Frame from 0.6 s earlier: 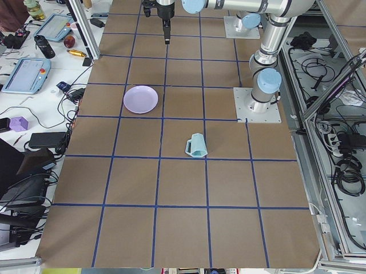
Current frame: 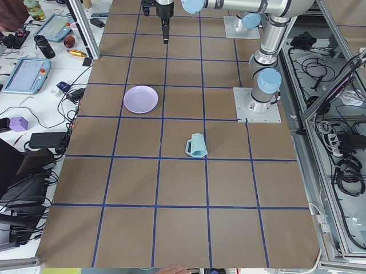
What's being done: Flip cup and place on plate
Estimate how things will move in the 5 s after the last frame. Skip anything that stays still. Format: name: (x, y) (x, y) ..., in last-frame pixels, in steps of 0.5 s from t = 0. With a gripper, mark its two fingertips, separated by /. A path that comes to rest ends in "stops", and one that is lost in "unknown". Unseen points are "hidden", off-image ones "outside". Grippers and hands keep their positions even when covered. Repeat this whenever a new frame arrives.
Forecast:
black robot gripper: (166, 43)/(166, 41) (166, 47)/(166, 44) (166, 50)/(166, 47) (167, 61)/(167, 58) (171, 84)/(169, 81) (177, 110)/(174, 107) (185, 141)/(183, 136) (191, 148)/(189, 146) (195, 143)/(194, 146) (198, 138)/(198, 145) (199, 138)/(199, 144)

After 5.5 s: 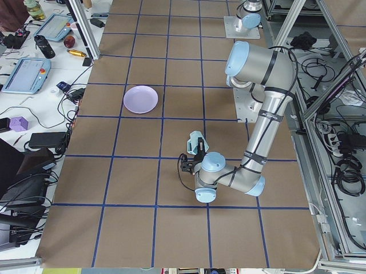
light blue cup: (197, 143) hidden hidden hidden hidden (141, 86) (140, 88) (139, 91) (138, 93) stops
black robot gripper: (200, 138)/(200, 143) (192, 125)/(192, 130) (183, 112)/(183, 117) (169, 100)/(169, 102) (153, 88)/(153, 86) (142, 81)/(142, 77) (141, 83)/(141, 80) (140, 85)/(141, 82) (140, 87)/(142, 85) (141, 83)/(145, 77) (142, 74)/(149, 62)

